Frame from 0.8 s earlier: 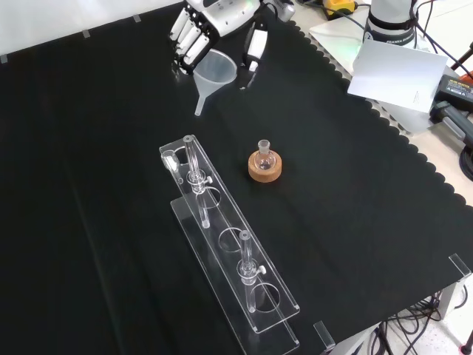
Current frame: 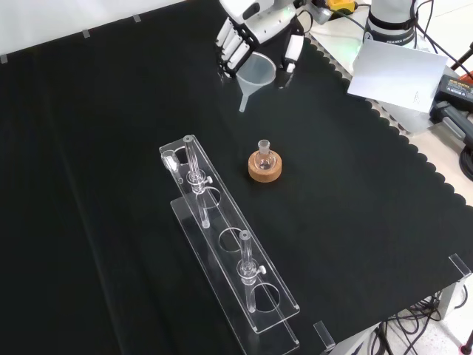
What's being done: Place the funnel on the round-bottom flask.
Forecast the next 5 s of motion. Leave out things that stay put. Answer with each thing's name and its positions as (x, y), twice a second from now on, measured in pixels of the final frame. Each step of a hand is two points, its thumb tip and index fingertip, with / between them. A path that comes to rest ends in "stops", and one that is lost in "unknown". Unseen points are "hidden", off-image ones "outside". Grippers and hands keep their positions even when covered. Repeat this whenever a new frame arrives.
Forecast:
translucent plastic funnel: (254, 76) (261, 90) (267, 102) (268, 106) (270, 111) (270, 116) (268, 118) (268, 122) (268, 126) stops
five-fingered robot hand: (281, 84)/(231, 78) (287, 96)/(238, 94) (293, 107)/(244, 107) (294, 112)/(245, 112) (295, 117)/(247, 117) (296, 121)/(247, 123) (293, 124)/(245, 125) (292, 127)/(245, 129) (293, 132)/(245, 134) stops

